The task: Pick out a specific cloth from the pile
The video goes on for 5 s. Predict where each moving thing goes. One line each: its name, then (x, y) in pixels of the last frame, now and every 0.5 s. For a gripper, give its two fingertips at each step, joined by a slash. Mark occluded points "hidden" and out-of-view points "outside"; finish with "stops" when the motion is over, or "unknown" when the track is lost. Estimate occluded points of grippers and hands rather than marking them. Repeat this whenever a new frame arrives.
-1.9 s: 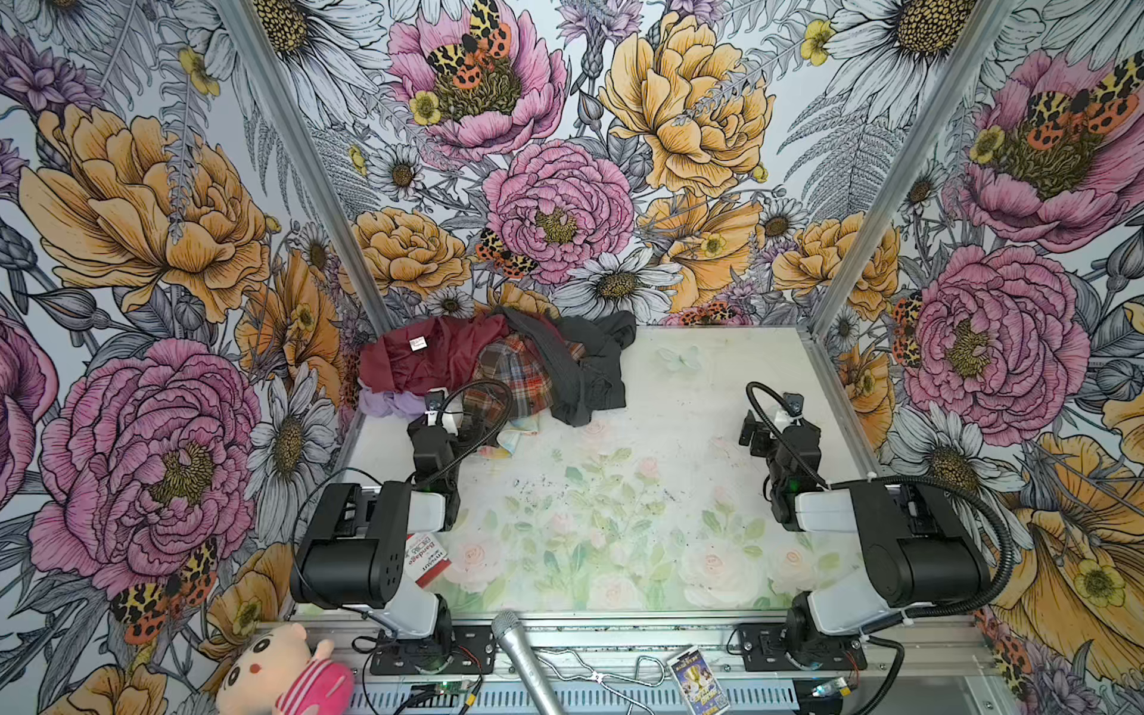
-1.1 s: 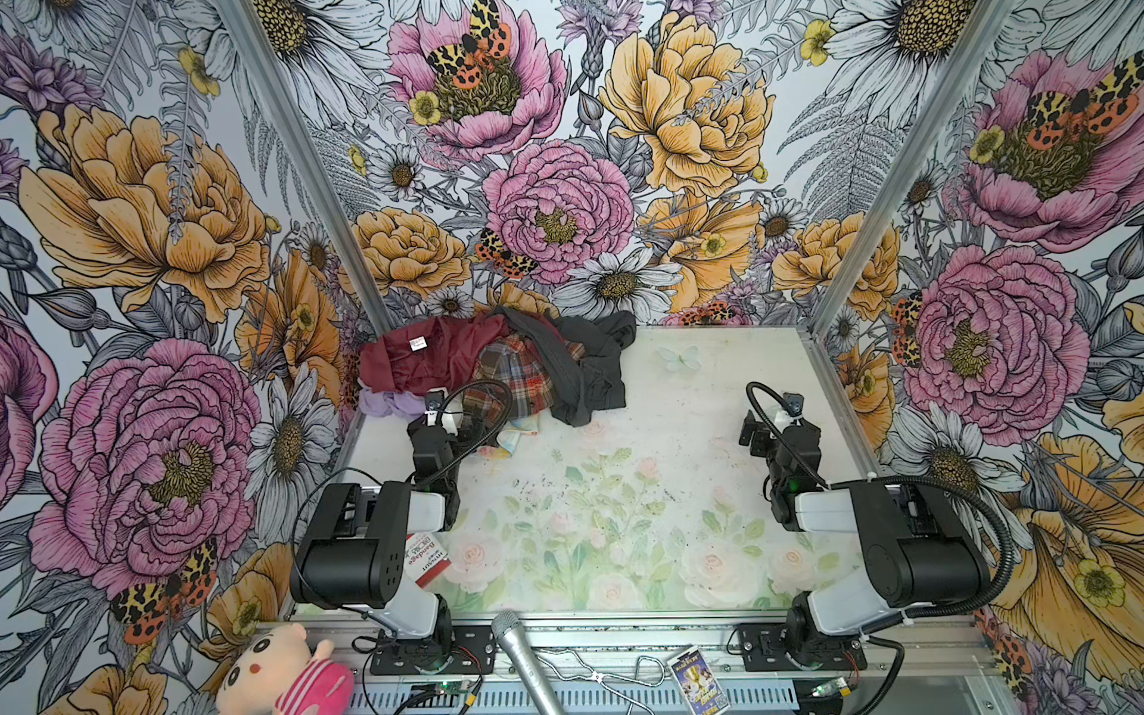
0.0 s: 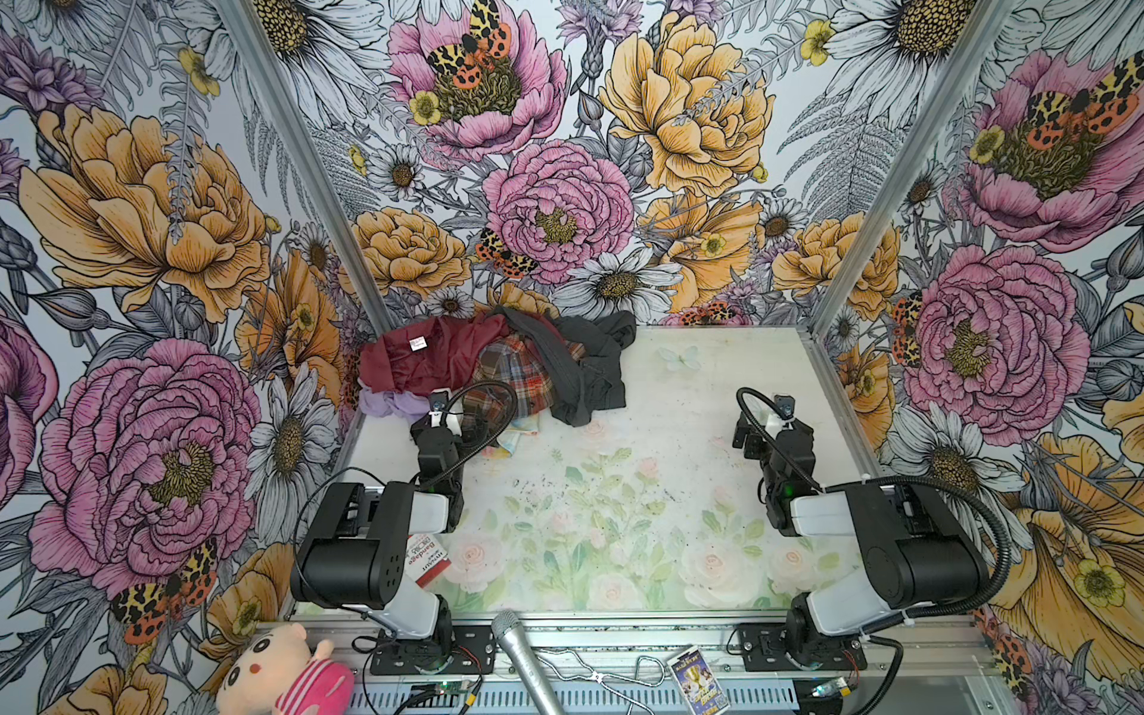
robot's left gripper: (433, 413)/(478, 408) (428, 415)/(473, 409) (424, 384)/(472, 375) (393, 416)/(439, 397) (397, 450)/(428, 430) (398, 442)/(424, 424) (400, 436)/(425, 419) (409, 440)/(434, 425) (414, 440)/(426, 433) (410, 419)/(411, 418) (398, 381)/(400, 380)
robot's right gripper: (744, 414)/(791, 419) (744, 417)/(792, 421) (731, 407)/(782, 407) (663, 411)/(708, 401) (583, 465)/(613, 434) (566, 499)/(589, 461) stops

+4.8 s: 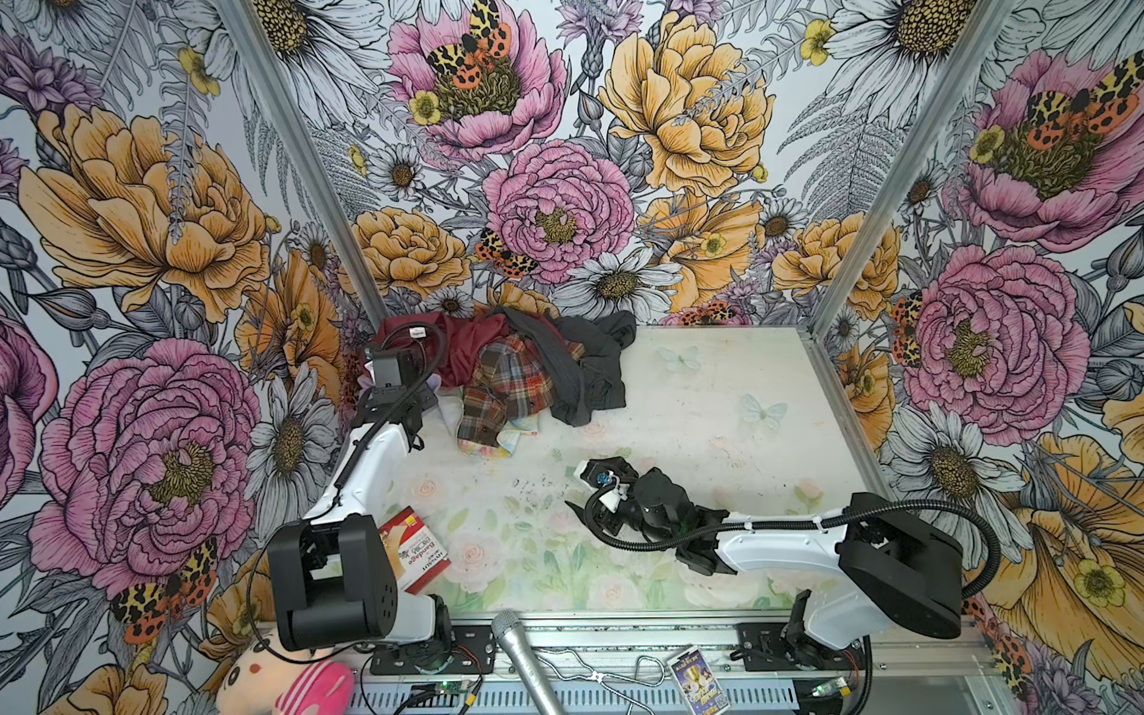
lavender cloth: (402, 390) (405, 376) (437, 361) (477, 356) (504, 366) (534, 362) (604, 340) (702, 328) (783, 322) (796, 302) (798, 316)
robot's left gripper: (404, 393)/(406, 393) (384, 315)/(386, 314) (426, 233)/(428, 232) (480, 196)/(482, 195) (538, 229)/(540, 229) (462, 286)/(464, 286) (514, 331)/(519, 331) (590, 353)/(618, 357) (621, 387)/(661, 403) (610, 409)/(652, 429) (587, 391)/(630, 412)
robot's right gripper: (567, 502)/(591, 464) (567, 483)/(595, 450) (550, 422)/(583, 392) (508, 379)/(545, 348) (510, 334)/(537, 325) (571, 309)/(573, 309) (623, 270)/(625, 271) (746, 246)/(748, 247) (831, 260)/(833, 262) (848, 214)/(850, 216) (836, 254)/(838, 256)

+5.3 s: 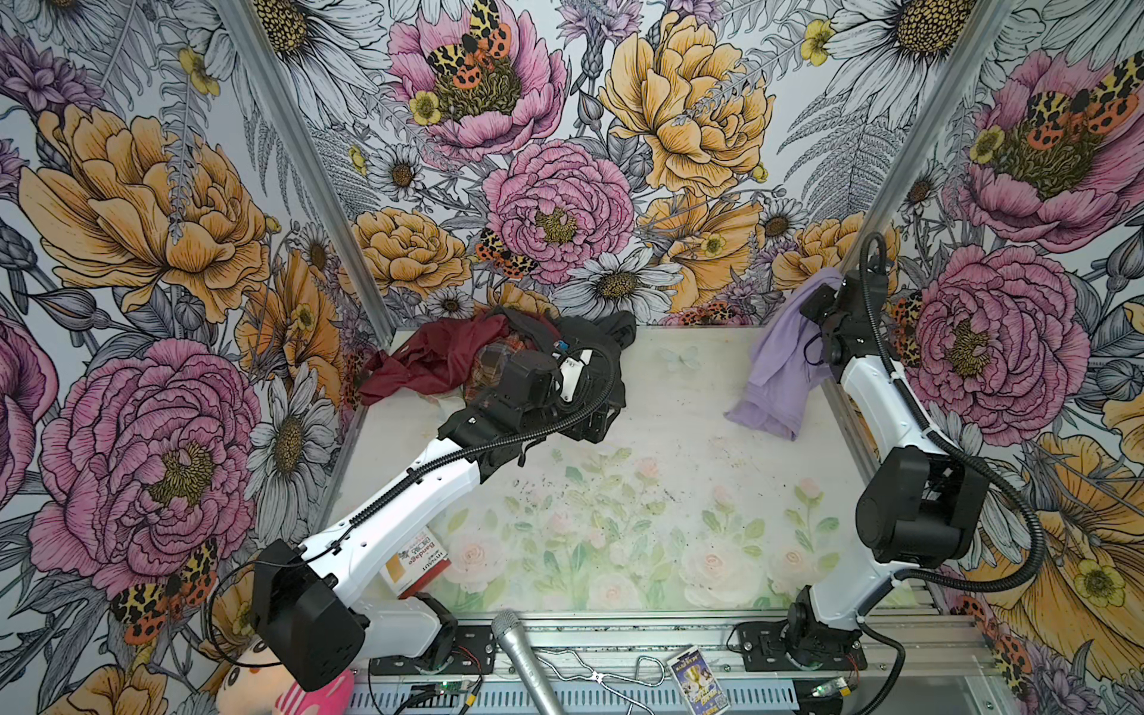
lavender cloth: (788, 357) (781, 365) (764, 404) (759, 415) (754, 416) (753, 407) (748, 393) (746, 387) stops
robot's left gripper: (576, 392)/(618, 409) (562, 389)/(604, 400) (559, 386)/(602, 396) (559, 385)/(602, 395) (558, 388)/(601, 397) (549, 386)/(591, 392) (542, 388)/(584, 392) (541, 394)/(587, 397) (545, 405)/(592, 408) (472, 393)/(523, 387) (392, 418)/(440, 397)
robot's right gripper: (824, 292)/(827, 293) (809, 299)/(811, 300) (784, 368)/(786, 369) (772, 393)/(774, 394) (767, 401)/(769, 402) (763, 390)/(765, 392) (759, 370)/(761, 371) (750, 346)/(775, 359) (752, 353)/(798, 370) (760, 379)/(812, 389) (753, 408)/(802, 415)

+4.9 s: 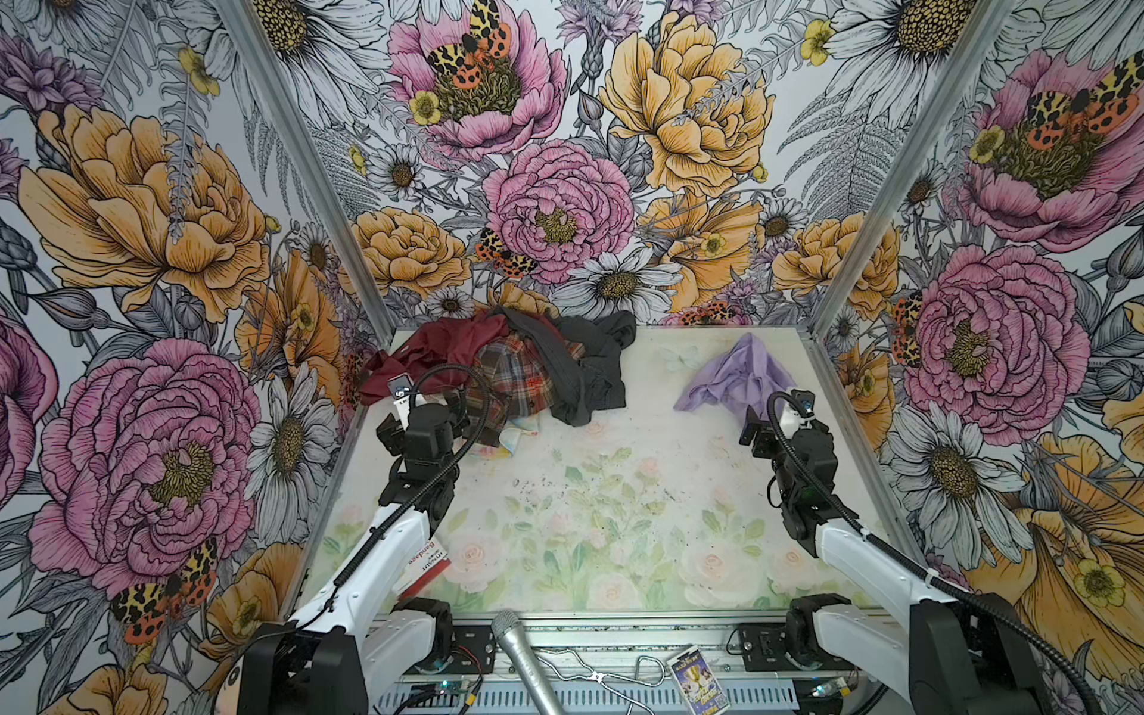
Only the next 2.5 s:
robot's left gripper: (395, 414)/(443, 394) (405, 424)/(450, 409) (419, 419)/(464, 409) stops

